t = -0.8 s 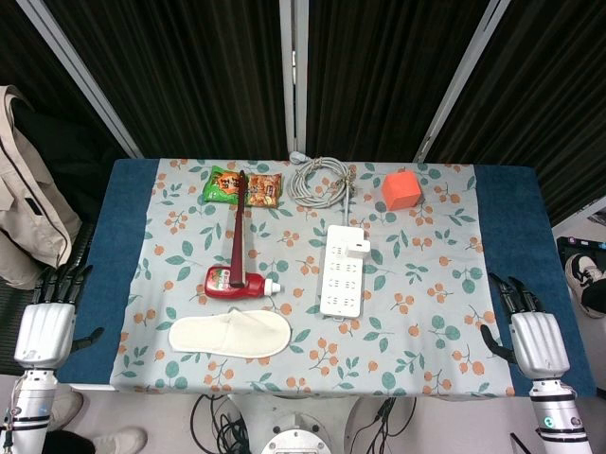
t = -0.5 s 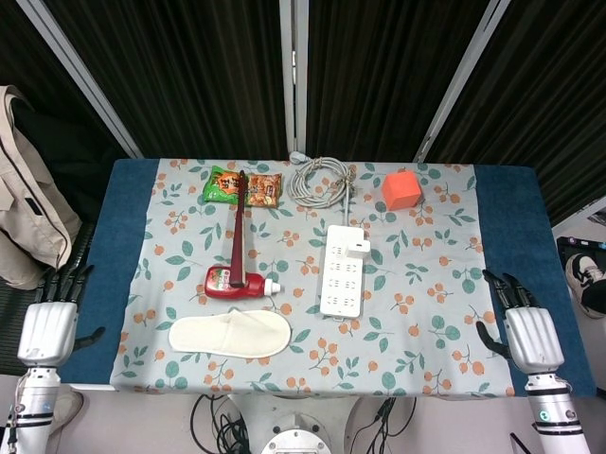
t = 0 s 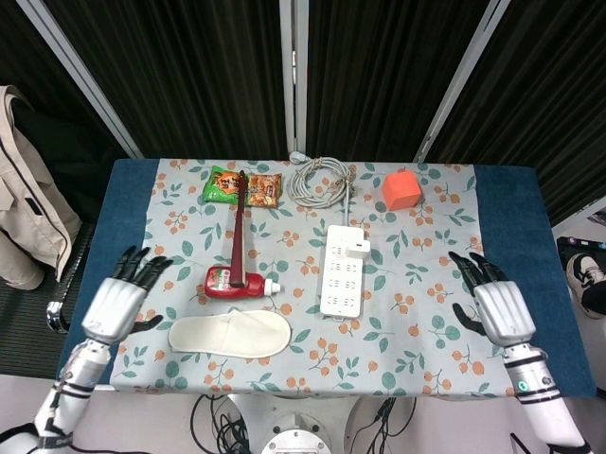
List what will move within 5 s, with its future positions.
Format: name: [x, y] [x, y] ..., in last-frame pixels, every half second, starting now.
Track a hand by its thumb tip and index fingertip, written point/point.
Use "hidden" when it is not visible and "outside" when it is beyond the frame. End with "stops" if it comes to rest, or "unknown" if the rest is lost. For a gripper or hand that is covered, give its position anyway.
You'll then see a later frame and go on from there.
white charger plug: [357, 249] [357, 249] [357, 249] [357, 249] [357, 249] [357, 249] [356, 249] [358, 250] [361, 250] [372, 247] [397, 248]
left robot hand: [162, 317]/[173, 261] [279, 335]/[322, 300] [293, 331]/[336, 299] [305, 328]/[346, 298] [310, 327]/[346, 298] [310, 326]/[346, 297] [309, 326]/[345, 293] [307, 326]/[344, 290] [307, 325]/[341, 288] [302, 317]/[336, 279] [261, 293]/[286, 246]
right robot hand: [454, 304]/[449, 253] [382, 266]/[362, 220] [370, 263]/[349, 222] [360, 261]/[339, 227] [356, 259]/[343, 241] [354, 257]/[344, 242] [354, 257]/[344, 242] [355, 258]/[346, 243] [358, 259]/[348, 244] [368, 255]/[360, 240] [390, 256]/[382, 227]

